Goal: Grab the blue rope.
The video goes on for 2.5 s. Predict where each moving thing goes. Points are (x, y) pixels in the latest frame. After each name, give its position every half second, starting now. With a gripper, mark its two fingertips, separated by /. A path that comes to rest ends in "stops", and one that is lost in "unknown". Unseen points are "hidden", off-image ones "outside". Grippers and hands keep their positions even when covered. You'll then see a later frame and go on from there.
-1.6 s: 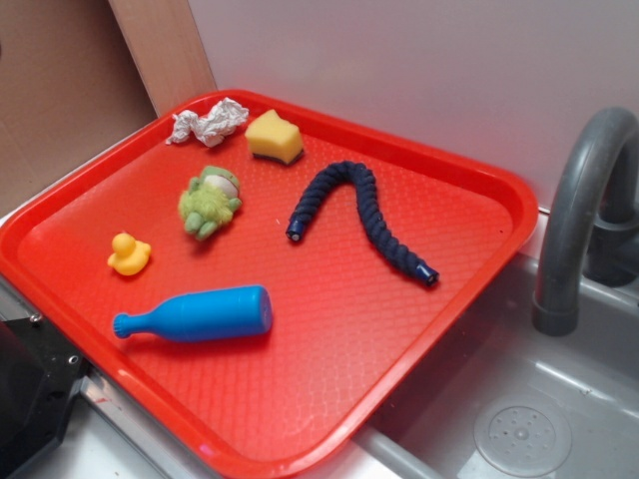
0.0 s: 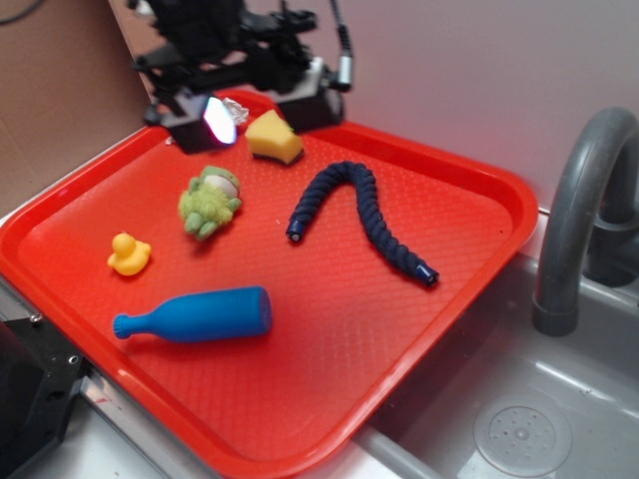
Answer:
dark blue rope: (361, 211) (361, 211) (361, 211) (355, 213) (345, 212) (330, 205)
robot's right gripper: (229, 140)/(313, 120) (299, 177)/(381, 156) (335, 207)/(412, 185) (349, 230)/(409, 214) (356, 232)/(388, 225) (346, 221)/(376, 223)

